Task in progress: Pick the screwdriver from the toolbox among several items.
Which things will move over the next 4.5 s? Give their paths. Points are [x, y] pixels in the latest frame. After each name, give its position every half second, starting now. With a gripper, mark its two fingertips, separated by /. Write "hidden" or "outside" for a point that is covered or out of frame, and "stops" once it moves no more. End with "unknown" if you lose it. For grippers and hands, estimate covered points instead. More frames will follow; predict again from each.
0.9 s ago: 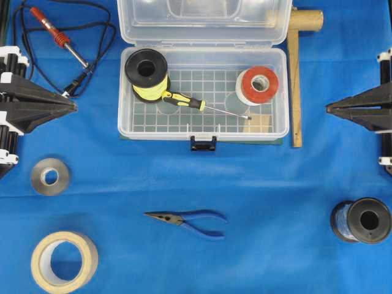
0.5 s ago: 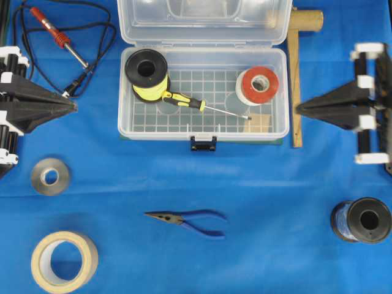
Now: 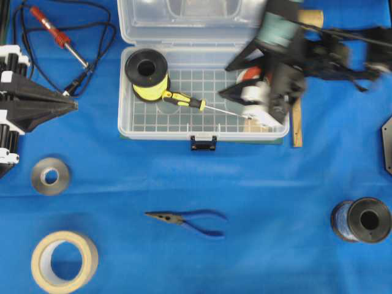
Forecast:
yellow and black screwdriver: [205, 106] [205, 106] [206, 107] [211, 111] [216, 115] [201, 189] [194, 196] stops
right gripper: [225, 69]/[219, 93] [193, 80]/[187, 101] [187, 93]/[183, 107] [191, 98]/[187, 111] [195, 103]/[192, 114] [177, 183]/[176, 193] [174, 189]/[173, 201] [225, 165]/[224, 185] [275, 141]/[276, 169] [306, 127]/[307, 159]

